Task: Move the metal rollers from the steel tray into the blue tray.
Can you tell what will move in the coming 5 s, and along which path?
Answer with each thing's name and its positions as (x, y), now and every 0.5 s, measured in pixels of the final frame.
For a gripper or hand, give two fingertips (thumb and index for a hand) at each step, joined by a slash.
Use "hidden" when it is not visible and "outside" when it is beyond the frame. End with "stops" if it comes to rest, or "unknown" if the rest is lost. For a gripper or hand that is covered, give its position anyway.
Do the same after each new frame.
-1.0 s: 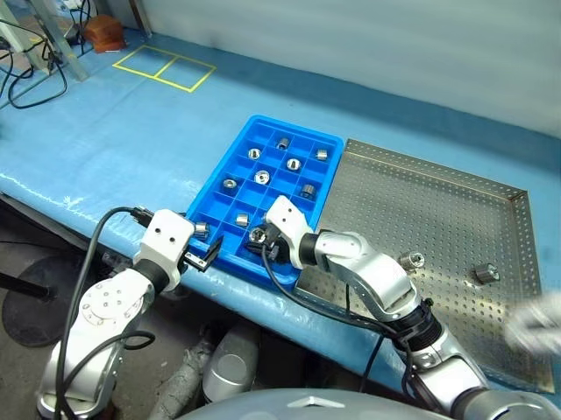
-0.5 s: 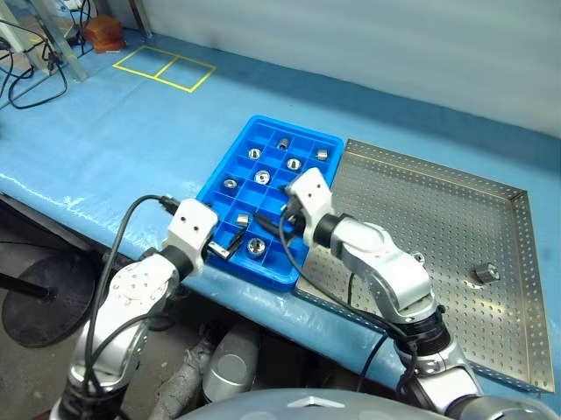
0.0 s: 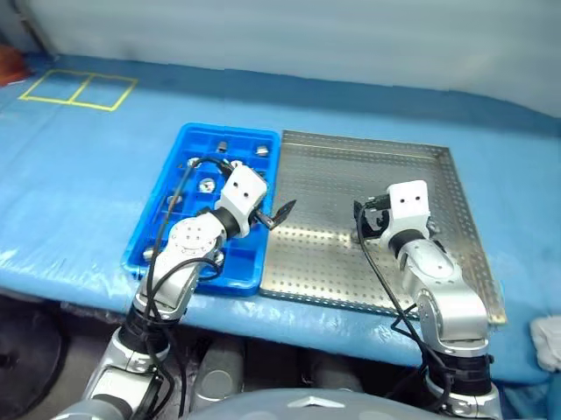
metal roller: (216, 257) hidden hidden hidden hidden hidden (222, 254) (235, 250) (245, 248) (247, 248) (242, 249)
metal roller: (359, 234) (327, 220) (333, 222) (336, 223) (335, 223) (308, 207) (270, 199) (257, 200) (257, 200) (260, 196) hidden
metal roller: (430, 228) hidden (394, 211) (397, 213) (398, 213) (400, 213) (430, 230) (456, 248) (472, 260) (474, 262) (467, 256)
left gripper: (261, 177)/(296, 199) (288, 191)/(315, 222) (281, 198)/(307, 229) (276, 200)/(302, 231) (272, 199)/(298, 228) (245, 195)/(275, 225) (201, 206)/(238, 229) (193, 208)/(231, 230) (196, 205)/(233, 229) (198, 205)/(237, 228) (217, 198)/(256, 221)
right gripper: (355, 202)/(380, 196) (348, 213)/(373, 207) (325, 217)/(350, 207) (316, 217)/(338, 207) (319, 219)/(337, 210) (292, 203)/(312, 195) (256, 201)/(273, 189) (244, 203)/(261, 191) (244, 203)/(261, 191) (246, 199)/(265, 188) (270, 199)/(290, 189)
white-gloved hand: (535, 325)/(540, 358) (492, 278)/(503, 311) (495, 283)/(507, 316) (500, 289)/(513, 323) (501, 290)/(514, 325) (502, 291)/(515, 327) (529, 322)/(535, 357) (554, 361)/(554, 391) outside outside outside

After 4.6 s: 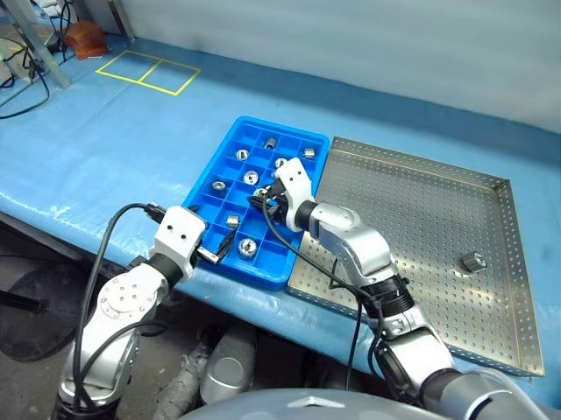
metal roller: (247, 248) (241, 249) (235, 251) hidden hidden hidden hidden hidden hidden hidden (223, 254)
metal roller: (261, 195) hidden hidden (228, 207) (215, 210) (202, 213) (203, 213) (203, 213) (205, 212) (209, 211) (231, 206)
metal roller: (474, 262) (465, 254) (457, 247) (431, 230) (414, 221) (397, 213) (395, 210) (395, 208) (366, 205) (294, 197) (256, 210)
left gripper: (198, 206)/(238, 228) (222, 196)/(260, 219) (245, 186)/(283, 210) (284, 180)/(313, 210) (292, 190)/(320, 220) (301, 199)/(328, 231) (302, 205)/(329, 236) (301, 206)/(329, 237) (290, 204)/(319, 235) (264, 199)/(295, 229) (212, 200)/(249, 222)
right gripper: (247, 199)/(266, 187) (276, 199)/(296, 189) (305, 200)/(327, 192) (342, 204)/(365, 197) (363, 207)/(387, 200) (385, 210)/(409, 202) (383, 208)/(405, 202) (383, 208)/(404, 201) (355, 205)/(374, 197) (283, 199)/(298, 188) (247, 213)/(259, 202)

